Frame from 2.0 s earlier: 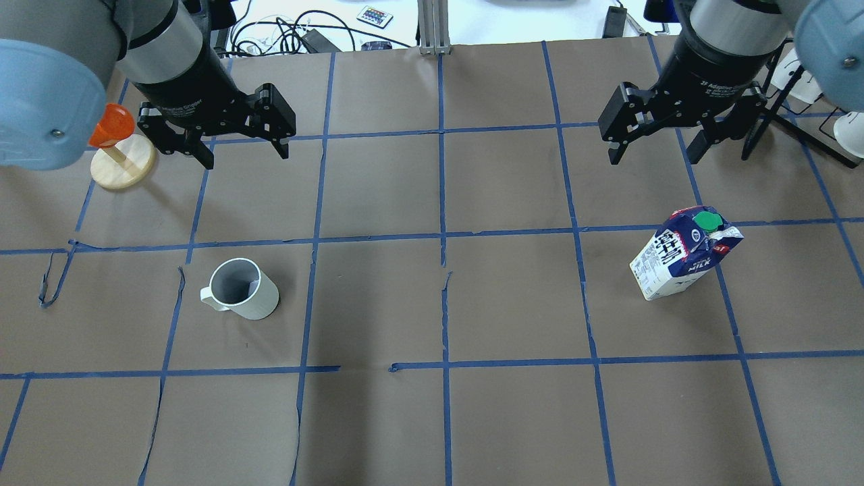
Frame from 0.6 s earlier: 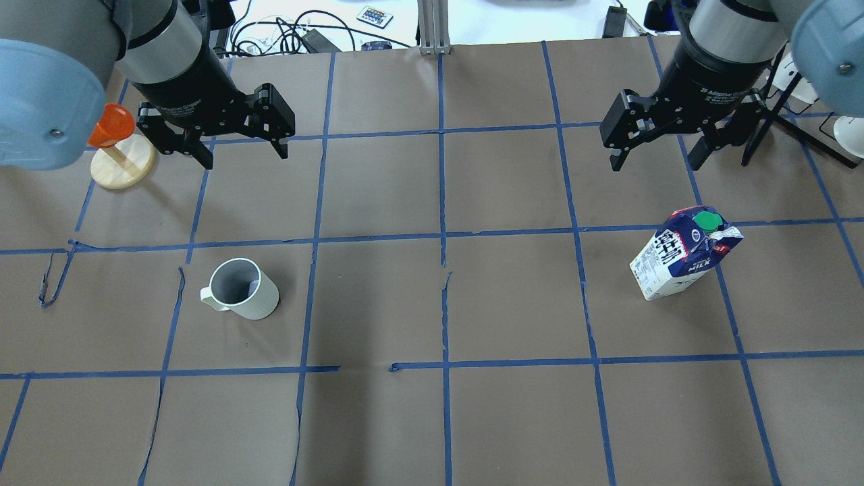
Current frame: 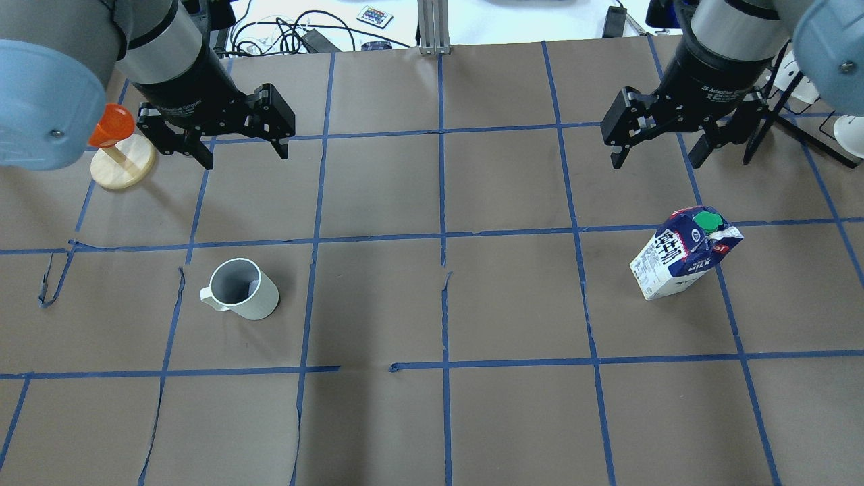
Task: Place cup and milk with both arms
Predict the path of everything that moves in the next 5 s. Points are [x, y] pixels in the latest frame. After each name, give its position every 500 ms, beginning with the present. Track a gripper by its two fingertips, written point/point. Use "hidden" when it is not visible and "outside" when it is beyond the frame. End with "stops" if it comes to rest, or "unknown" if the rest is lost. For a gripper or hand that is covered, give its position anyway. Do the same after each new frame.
white mug: [242, 289] [242, 289] [242, 289] [242, 289] [242, 289] [242, 289] [240, 288] [238, 285] [299, 227] [374, 189] [418, 182]
robot's left gripper: [215, 164]/[283, 153] [215, 164]/[284, 153] [221, 175]/[289, 165] [230, 209]/[296, 199] [234, 253]/[292, 248] [229, 283]/[280, 280] [251, 292]/[274, 291] [260, 268]/[262, 267] [315, 212]/[317, 211] [406, 174]/[408, 174] [462, 170]/[464, 170]
robot's right gripper: [617, 163]/[688, 163] [622, 165]/[694, 164] [633, 165]/[706, 162] [673, 171]/[746, 163] [703, 187]/[767, 174] [688, 214]/[747, 202] [677, 224]/[734, 211] [674, 234]/[729, 221] [680, 246]/[728, 236] [682, 245]/[726, 236] [695, 237]/[719, 233]

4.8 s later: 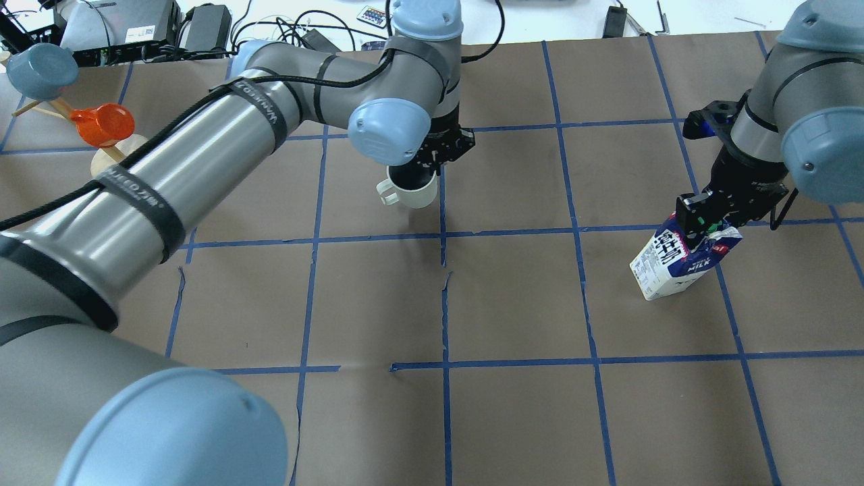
white mug: [409, 184] [429, 181] [444, 178] stops
blue and white milk carton: [683, 254] [687, 236] [685, 217] [665, 194] [623, 176] [549, 161] [519, 156] [502, 154] [498, 155] [495, 155] [491, 154]
robot's left gripper: [445, 167]/[448, 167] [465, 173]/[467, 173] [444, 165]/[472, 163] [386, 140]/[440, 138] [304, 150]/[367, 150] [250, 166]/[315, 165] [232, 186]/[300, 182] [222, 182]/[288, 177] stops
robot's right gripper: [689, 243]/[720, 237] [699, 228]/[722, 224] [694, 206]/[716, 204] [673, 178]/[695, 177] [605, 155]/[627, 156] [535, 141]/[556, 144] [512, 135]/[532, 138] [497, 138]/[517, 141] [495, 139]/[515, 142] [488, 139]/[509, 142] [479, 131]/[525, 137]

